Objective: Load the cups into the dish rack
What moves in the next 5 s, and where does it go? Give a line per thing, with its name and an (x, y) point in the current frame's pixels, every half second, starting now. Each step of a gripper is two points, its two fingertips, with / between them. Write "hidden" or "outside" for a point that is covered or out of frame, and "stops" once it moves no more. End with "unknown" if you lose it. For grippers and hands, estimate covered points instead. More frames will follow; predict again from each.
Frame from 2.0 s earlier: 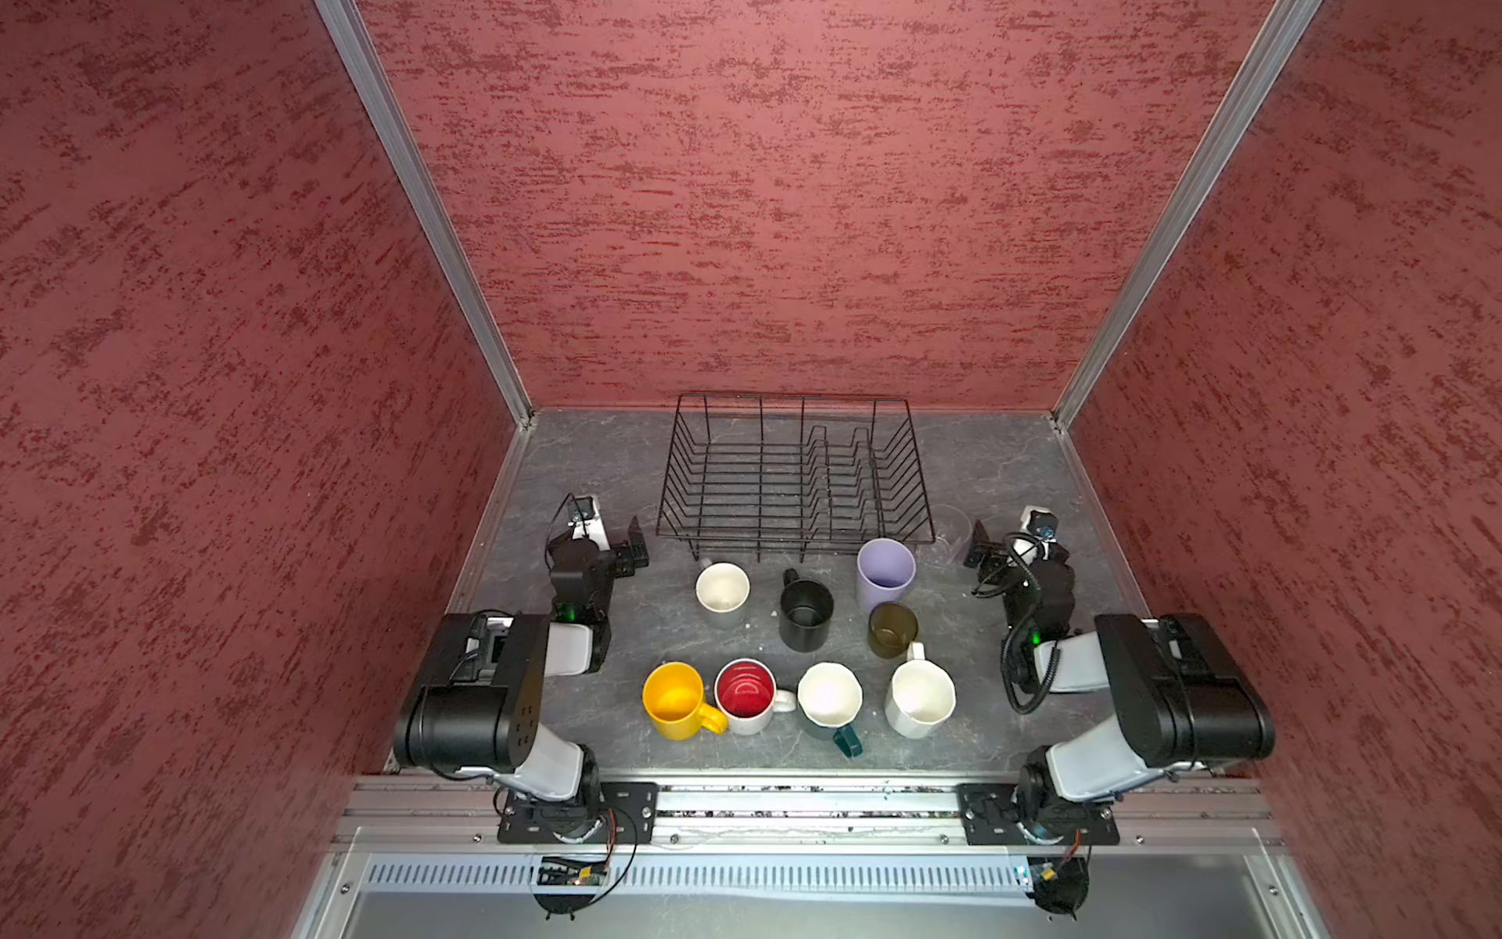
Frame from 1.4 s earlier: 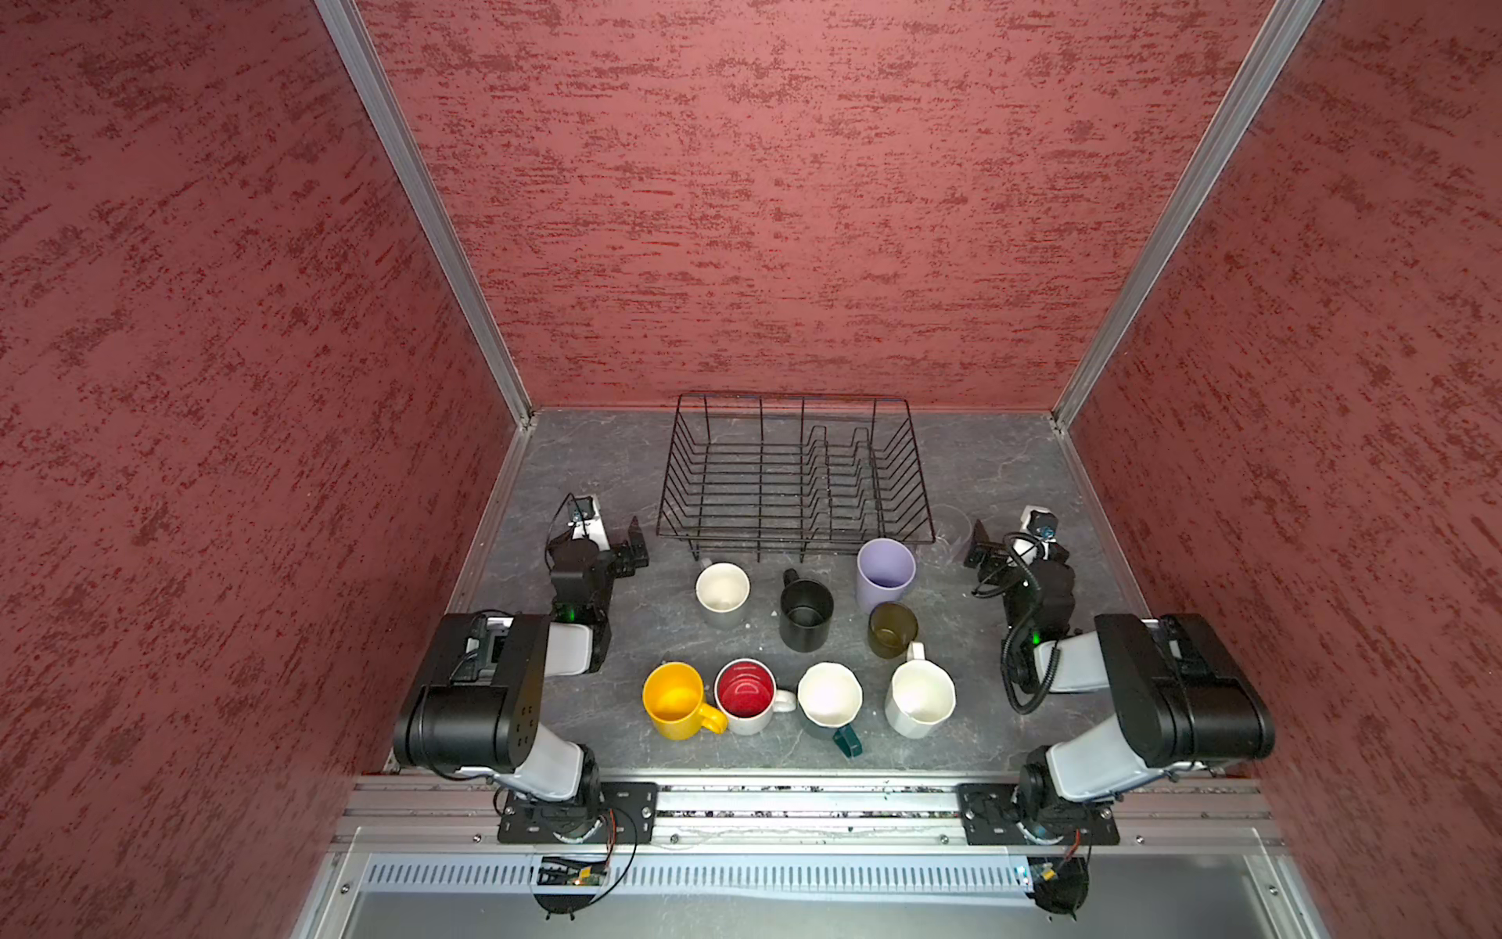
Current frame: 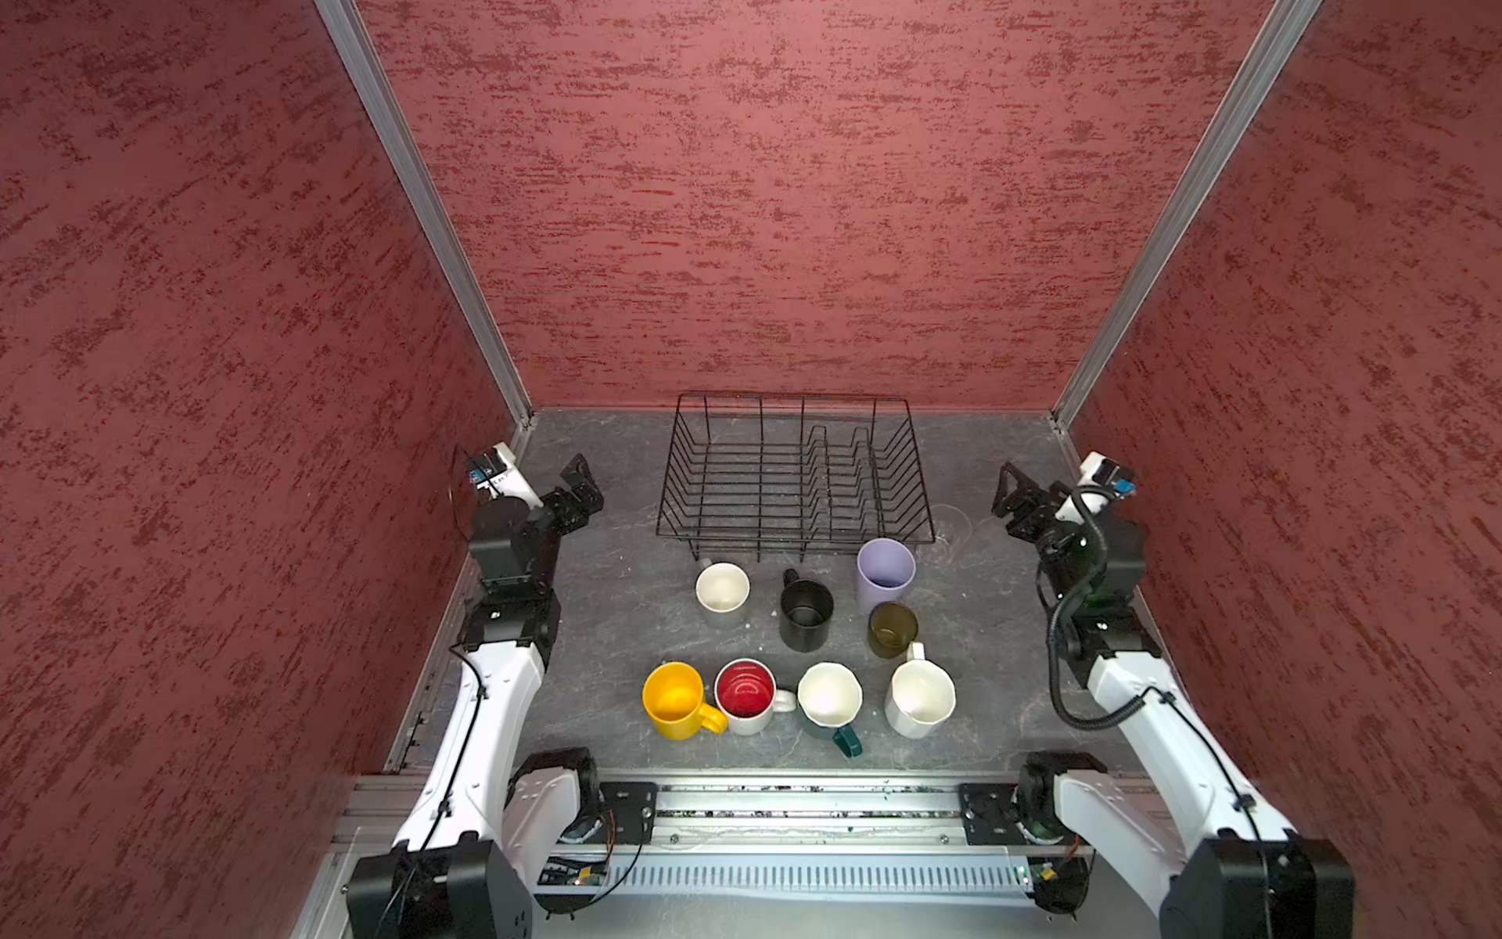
lavender plastic cup: (885, 573) (885, 573) (885, 573) (885, 573) (878, 573) (874, 539) (869, 503) (845, 473) (816, 445) (792, 423) (784, 425)
robot's left gripper: (527, 484)/(582, 459) (555, 451)/(608, 435) (552, 452)/(603, 435) (551, 452)/(603, 435) (551, 453)/(603, 435) (551, 453)/(603, 435) (562, 450)/(611, 434) (640, 417)/(658, 408) (726, 411)/(728, 417) (753, 417)/(749, 427) (768, 425)/(761, 439)
robot's right gripper: (1005, 465)/(1050, 483) (935, 490)/(969, 499) (899, 560)/(928, 565) (893, 571)/(917, 574) (898, 571)/(903, 572) (903, 560)/(905, 560) (913, 513)/(916, 513) (871, 427)/(872, 428) (833, 419)/(833, 419) (815, 422)/(815, 422) (803, 425)/(804, 425)

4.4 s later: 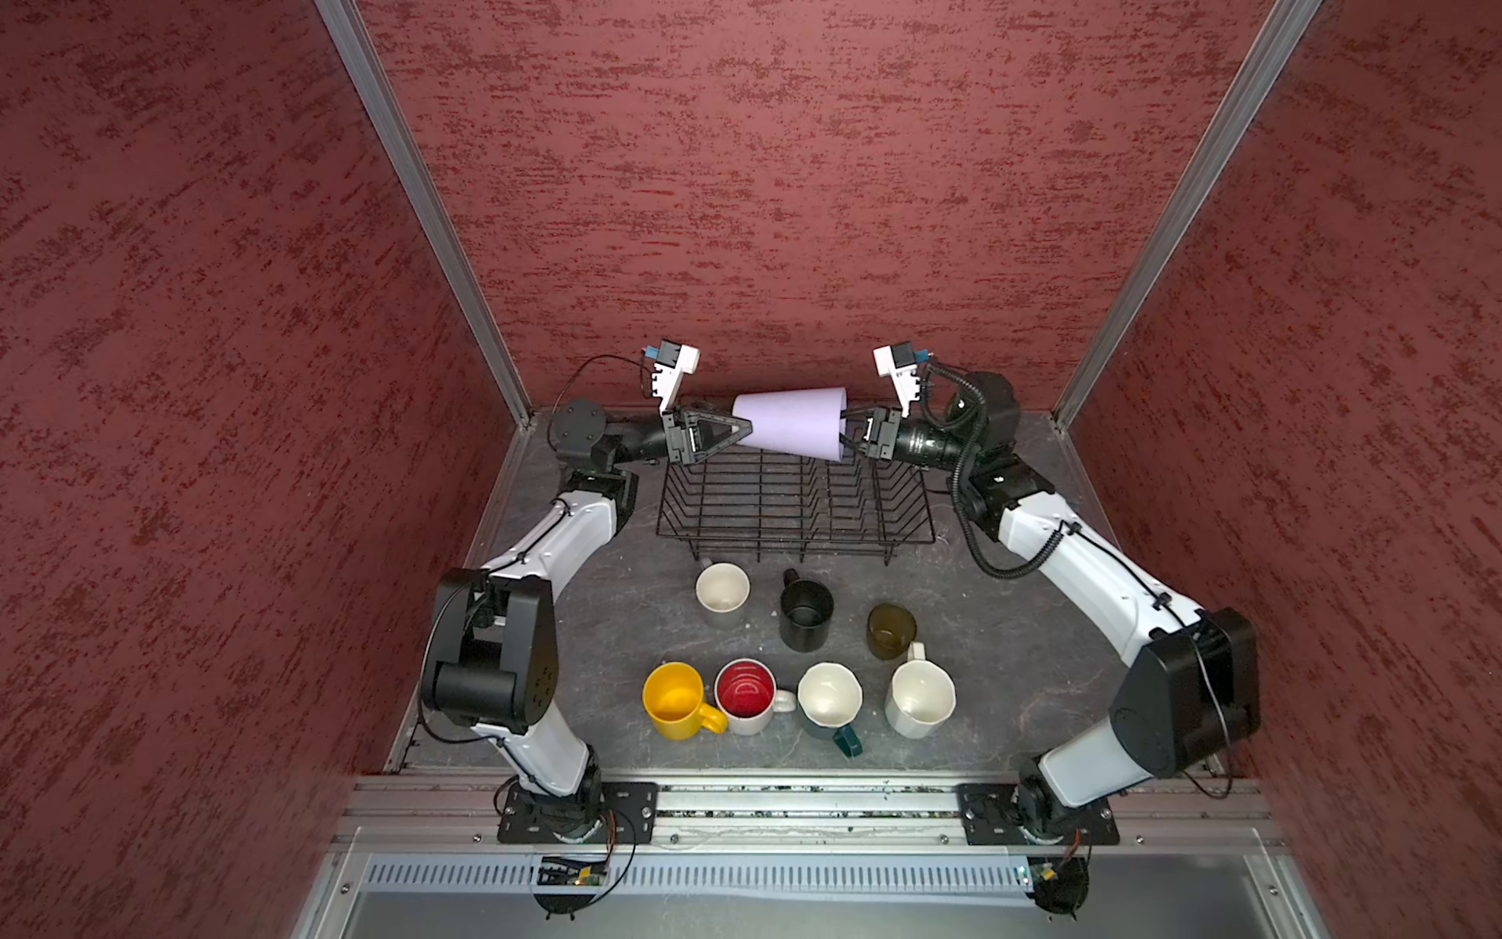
lavender plastic cup: (793, 423) (785, 425) (778, 426) (773, 427) (772, 424) (768, 421) (752, 388) (724, 371) (720, 391) (715, 412) (724, 420)
robot's left gripper: (752, 418)/(749, 427) (765, 424)/(759, 437) (775, 430)/(767, 444) (776, 427)/(767, 442) (776, 427)/(770, 434) (773, 422)/(766, 430) (747, 400)/(748, 400) (698, 368)/(722, 359) (691, 392)/(726, 387) (686, 402)/(724, 406) (688, 418)/(724, 424)
robot's right gripper: (819, 420)/(819, 420) (805, 424)/(806, 424) (801, 424)/(801, 424) (797, 425)/(797, 425) (796, 422)/(796, 422) (798, 417)/(800, 420) (862, 400)/(884, 413) (910, 410)/(954, 425) (912, 423)/(959, 436) (904, 429)/(950, 442) (894, 437)/(939, 450)

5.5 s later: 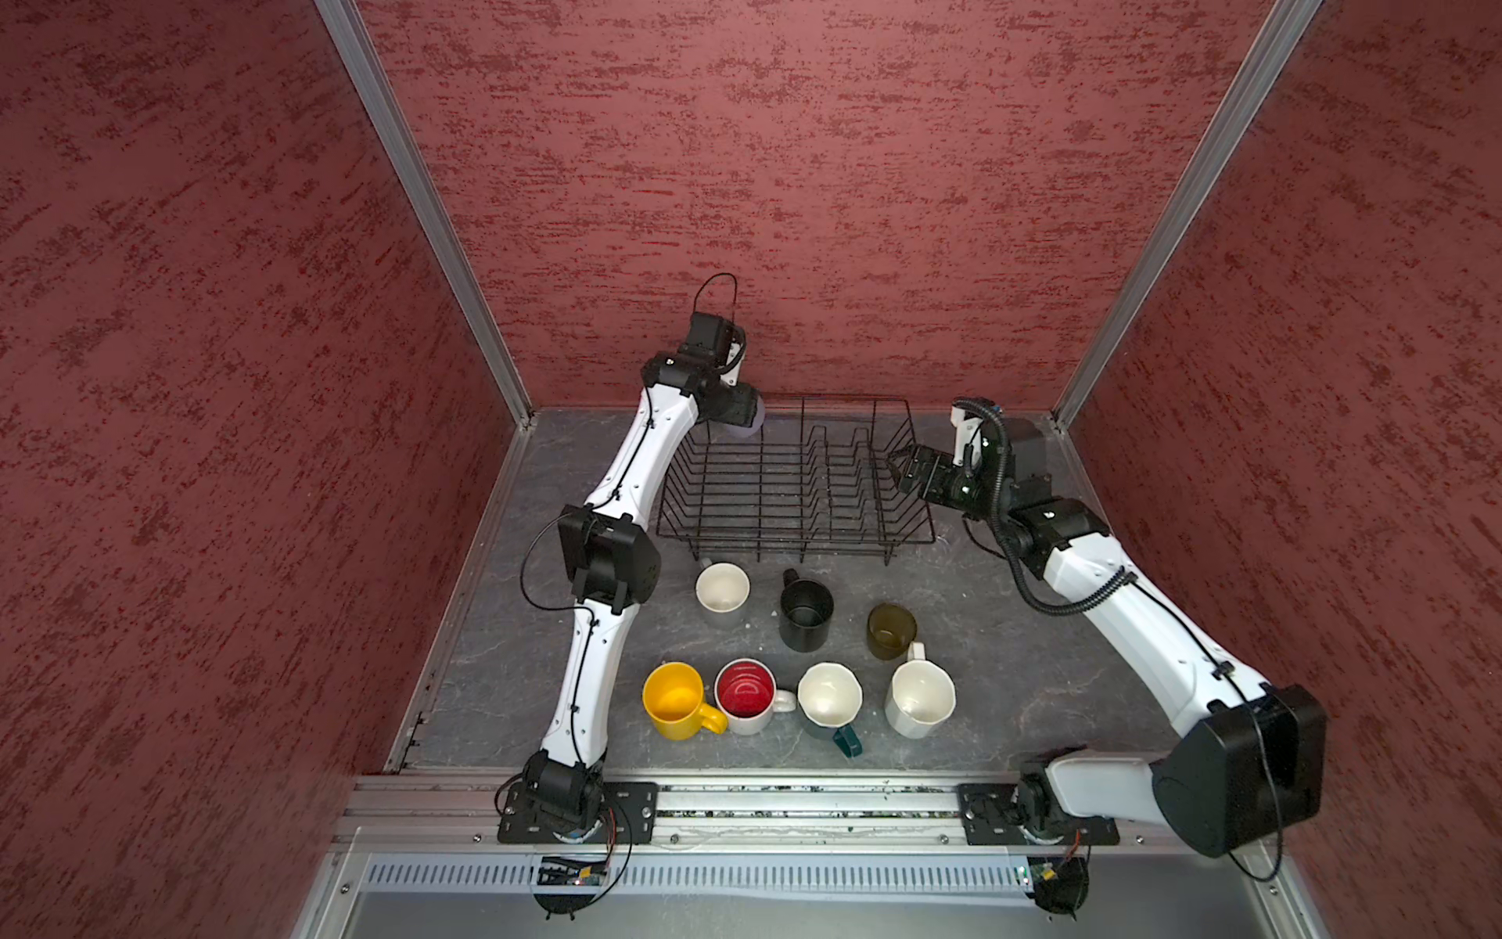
lavender plastic cup: (742, 416) (709, 418) (712, 431) (715, 440) (718, 439) stops
robot's left gripper: (715, 405)/(750, 411) (687, 410)/(722, 414) (691, 426)/(726, 432) (695, 438)/(729, 444) (691, 439)/(735, 447) (692, 439)/(739, 448) (680, 378)/(734, 386) (661, 361)/(721, 369) (648, 366)/(704, 366) (633, 367)/(686, 363) (625, 363)/(677, 358)
robot's right gripper: (887, 459)/(932, 472) (886, 462)/(932, 476) (884, 463)/(928, 477) (882, 463)/(925, 477) (881, 462)/(924, 477) (884, 464)/(928, 480) (948, 487)/(994, 507) (955, 544)/(991, 557) (940, 621)/(973, 629) (928, 666)/(957, 668) (918, 674)/(935, 673)

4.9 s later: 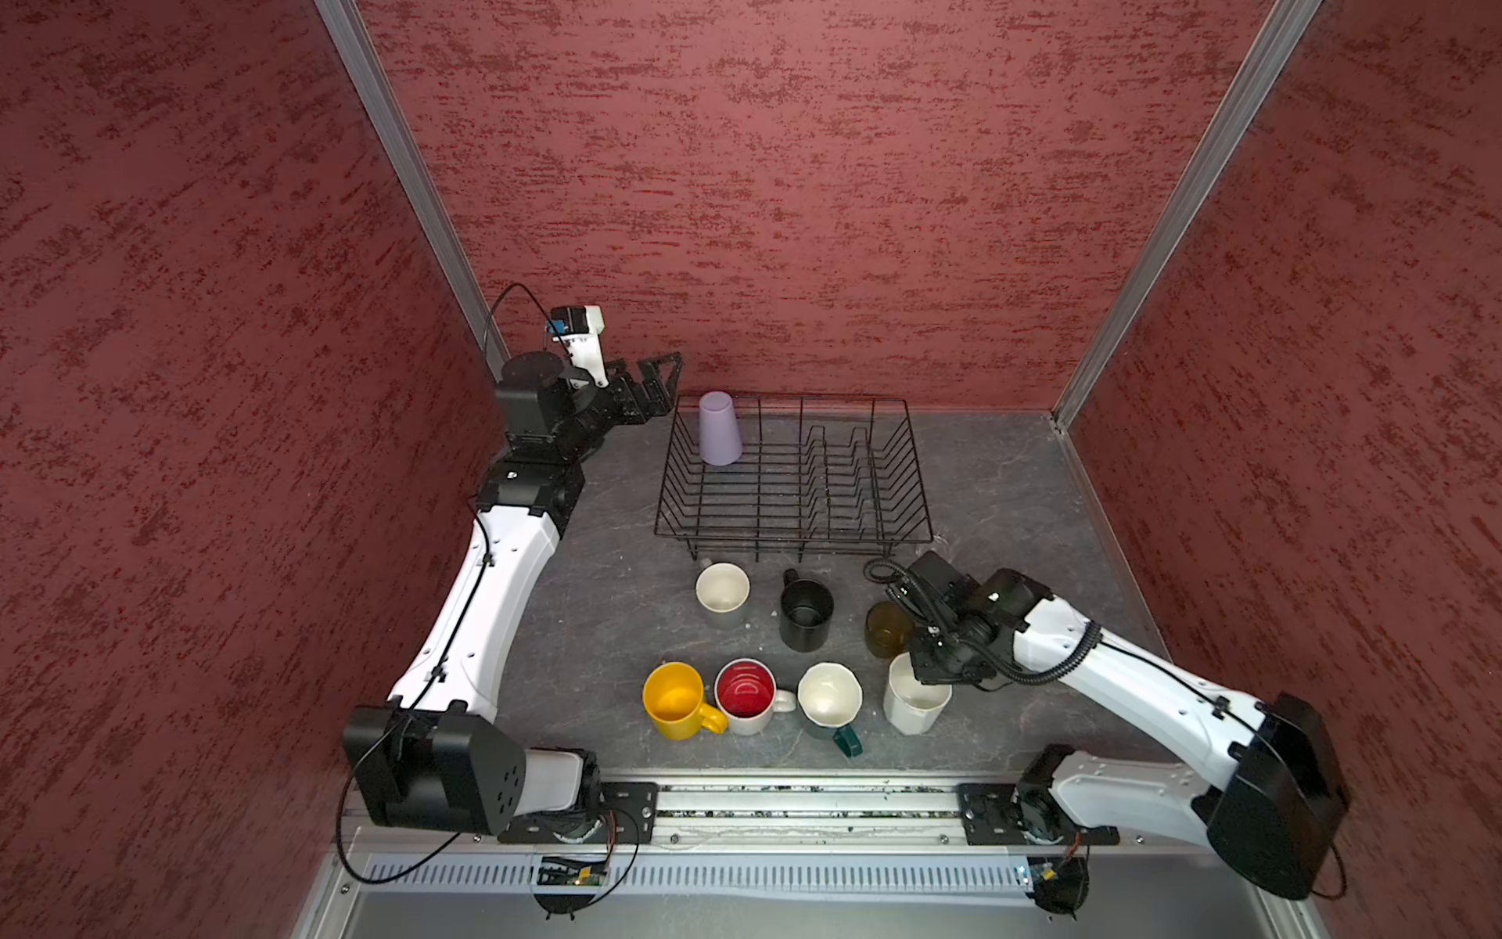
large white mug: (918, 693) (909, 676) (901, 660) (883, 573) (859, 477) (826, 433) (801, 428) (790, 430) (783, 430) stops
robot's left gripper: (625, 363)/(677, 358) (624, 364)/(675, 358) (620, 366)/(670, 359) (614, 366)/(657, 355) (665, 390)/(686, 375) (712, 404)/(719, 391) (748, 411)/(748, 408) (772, 426)/(768, 427) (782, 433)/(775, 441) stops
robot's right gripper: (920, 674)/(940, 673) (918, 679)/(921, 678) (924, 659)/(928, 658) (910, 594)/(914, 594) (879, 466)/(882, 466) (847, 432)/(849, 432) (820, 427)/(821, 427) (804, 431)/(806, 431) (798, 429)/(798, 429) stops

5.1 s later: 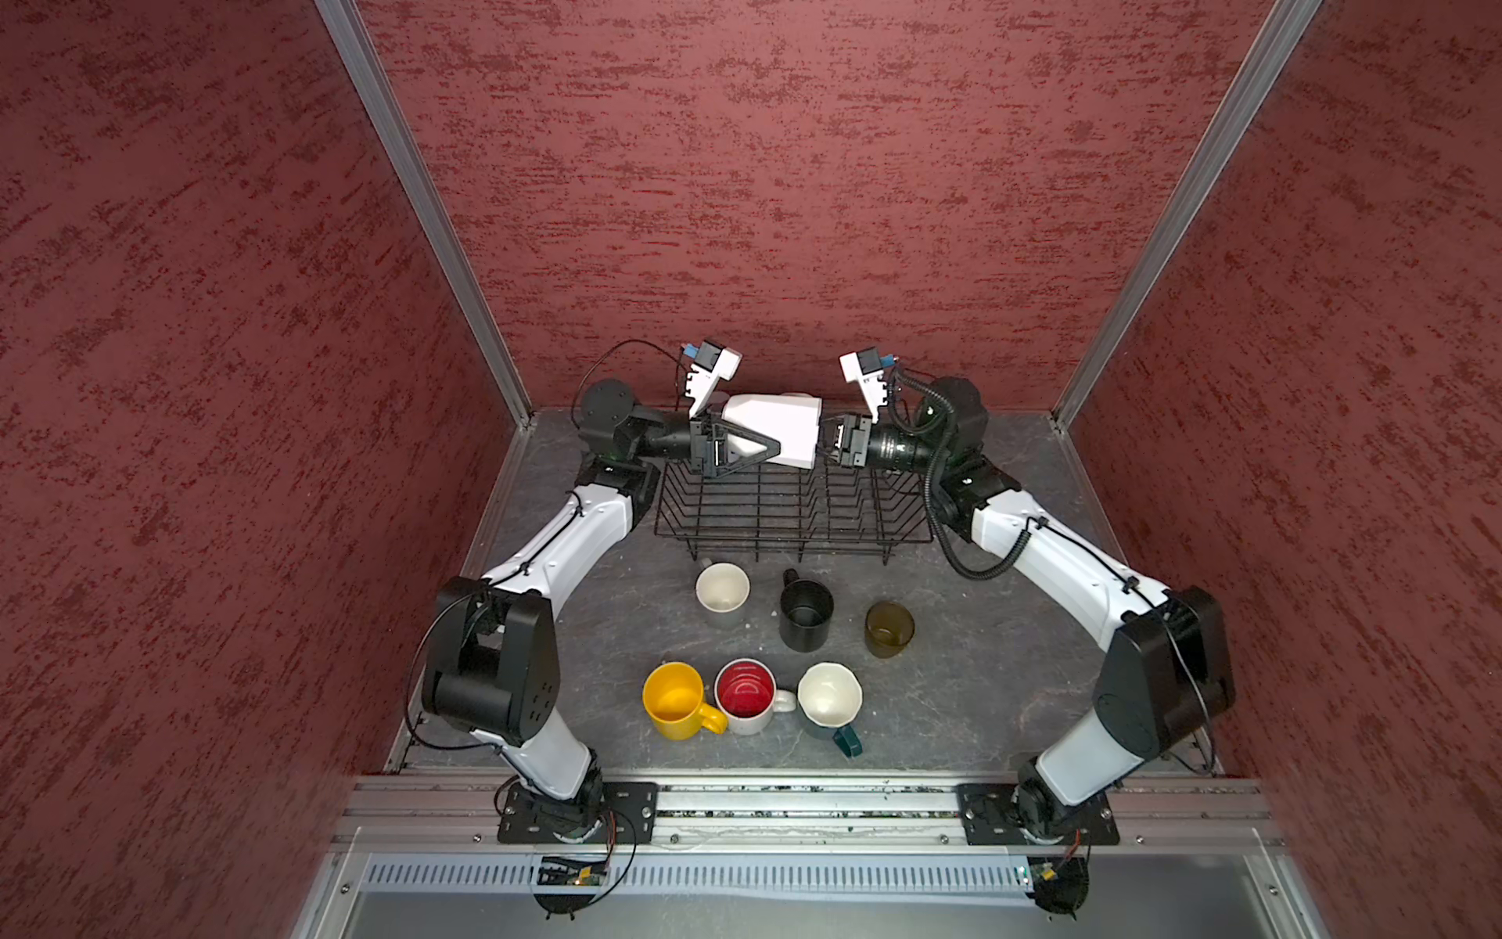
robot's left gripper: (786, 431)/(779, 449) (785, 431)/(780, 447) (785, 431)/(780, 446) (784, 431)/(780, 445) (782, 432)/(781, 442) (781, 412)/(790, 412) (783, 422)/(806, 412) (775, 427)/(810, 418) stops
robot's right gripper: (788, 428)/(789, 428) (786, 430)/(787, 430) (787, 429)/(787, 429) (787, 428)/(788, 429) (800, 418)/(805, 421) (883, 406)/(907, 418) (917, 432)/(951, 440) (910, 458)/(939, 462) (911, 472)/(930, 475) (906, 473)/(918, 475) (897, 476)/(908, 477)

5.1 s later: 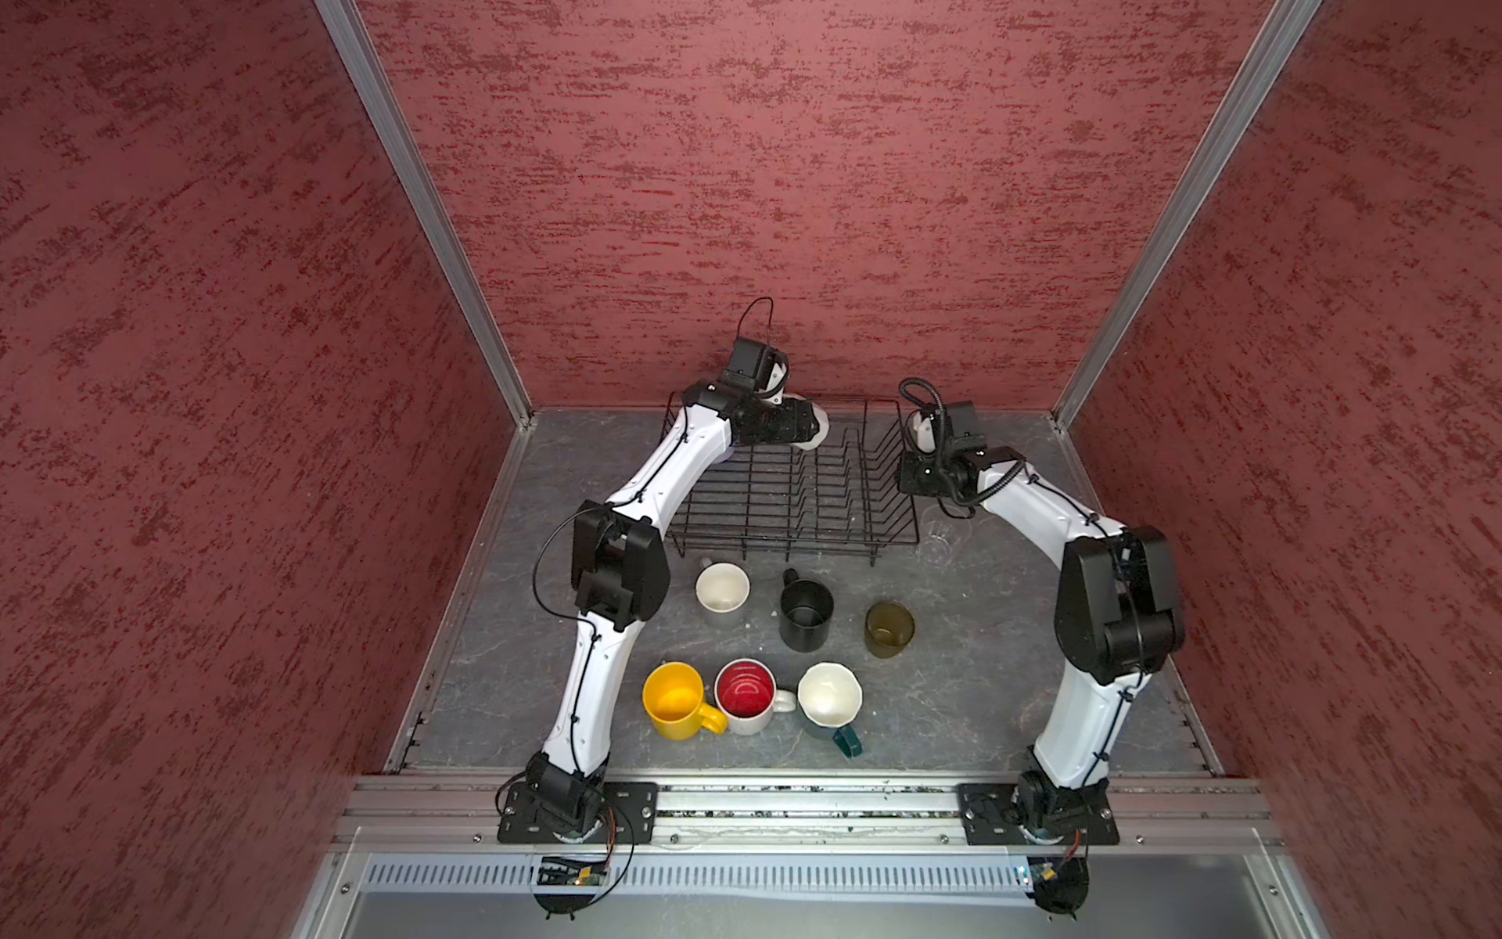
robot's left gripper: (779, 430)/(817, 428) (781, 436)/(819, 435) (782, 438)/(820, 439) (788, 448)/(824, 451) (803, 453)/(818, 456) (795, 449)/(831, 455) (784, 385)/(833, 396) (722, 379)/(773, 382) (684, 380)/(736, 381) (675, 386)/(727, 385) (672, 384)/(722, 381)
robot's right gripper: (895, 476)/(908, 477) (886, 477)/(918, 481) (904, 438)/(953, 447) (924, 447)/(975, 459) (922, 456)/(973, 469) (922, 460)/(972, 473) (937, 497)/(982, 510) (949, 533)/(989, 545) (956, 540)/(989, 553) (959, 543)/(981, 552) (964, 547)/(966, 548)

